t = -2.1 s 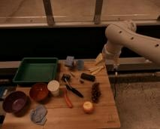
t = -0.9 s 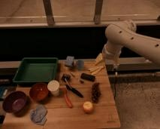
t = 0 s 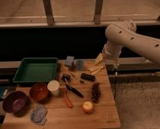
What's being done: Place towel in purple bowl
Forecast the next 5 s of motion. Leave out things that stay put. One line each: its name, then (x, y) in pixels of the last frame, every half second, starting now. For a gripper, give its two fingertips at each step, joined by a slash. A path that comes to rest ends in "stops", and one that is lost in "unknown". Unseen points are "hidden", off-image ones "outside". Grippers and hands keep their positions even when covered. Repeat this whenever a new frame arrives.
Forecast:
robot's right gripper: (96, 65)/(113, 63) (86, 64)/(103, 60) (65, 69)/(81, 60) (64, 70)/(80, 61) (56, 81)/(71, 71) (51, 92)/(65, 80) (51, 92)/(64, 80) (41, 104)/(54, 90) (32, 114)/(45, 97) (31, 118)/(42, 101) (34, 119)/(45, 104)

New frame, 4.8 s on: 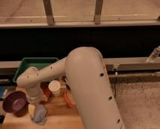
grey-blue towel: (39, 115) (39, 115) (39, 115) (39, 115) (39, 115) (39, 115) (39, 115) (37, 119) (36, 123) stops
red bowl: (41, 92) (43, 94) (43, 94) (43, 93) (44, 93) (45, 93) stops
robot's right gripper: (33, 119)/(43, 103) (35, 118)/(46, 102) (32, 115)/(44, 97) (32, 117)/(44, 99) (32, 118)/(43, 100) (30, 121)/(40, 104) (31, 124)/(40, 109) (33, 121)/(38, 112) (34, 119)/(35, 118) (34, 119)/(34, 118) (34, 116)/(37, 109)

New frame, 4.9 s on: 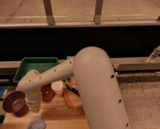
robot's right gripper: (34, 116)/(36, 112) (32, 122)/(38, 106) outside/(36, 109) outside/(35, 112) outside/(36, 115) outside/(36, 115) outside/(37, 115) (33, 127)/(36, 119) (34, 127)/(34, 126) stops

